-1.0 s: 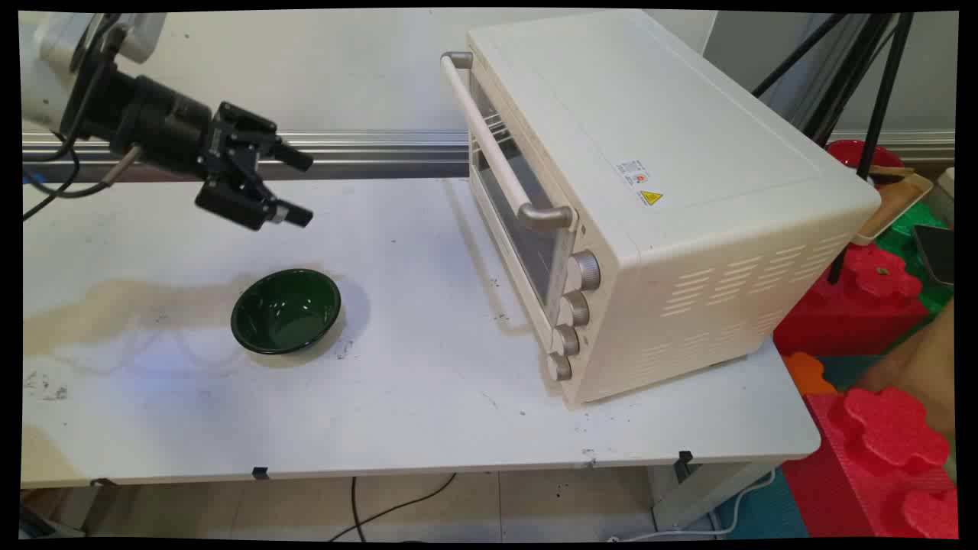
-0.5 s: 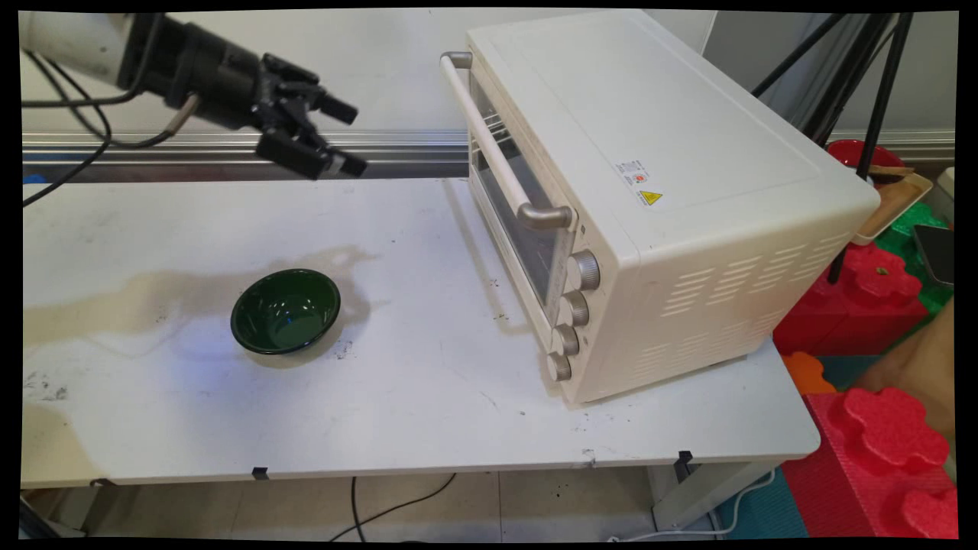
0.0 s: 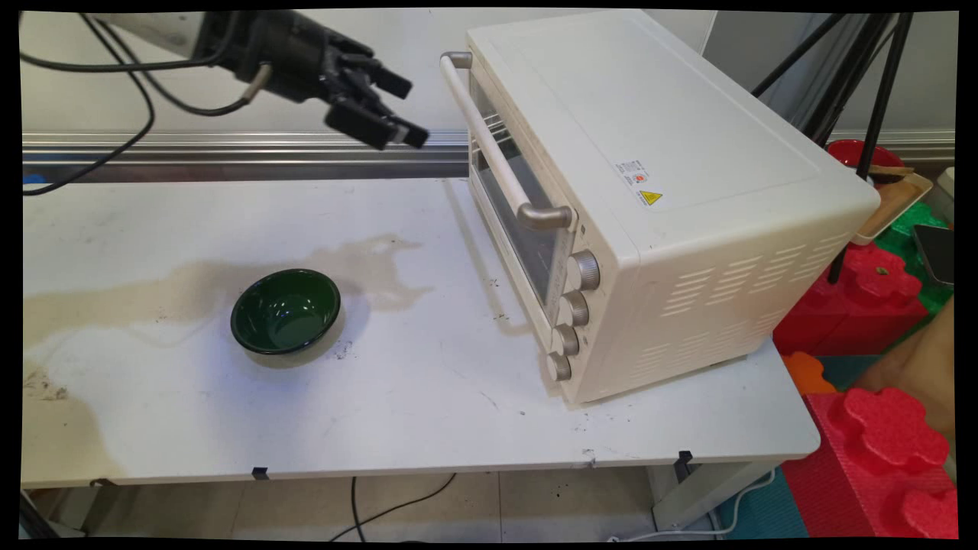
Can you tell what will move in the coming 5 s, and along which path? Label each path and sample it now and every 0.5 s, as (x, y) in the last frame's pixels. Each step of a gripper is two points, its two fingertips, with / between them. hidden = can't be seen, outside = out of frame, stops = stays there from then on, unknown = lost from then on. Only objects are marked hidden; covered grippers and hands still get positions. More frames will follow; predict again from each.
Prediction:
glass oven door with white handle: (513, 194) (513, 194) (513, 194) (513, 194) (513, 194) (508, 194) (492, 199) (474, 209) (455, 220) (439, 231) (432, 243)
black robot gripper: (425, 139)/(410, 90) (482, 126)/(460, 79) (495, 121)/(474, 85) (505, 117)/(487, 92) (512, 127)/(503, 115) (507, 145)/(500, 133) (481, 160)/(475, 150) (450, 191)/(445, 180) (419, 221)/(414, 209) (391, 250)/(387, 238) (376, 272)/(371, 260)

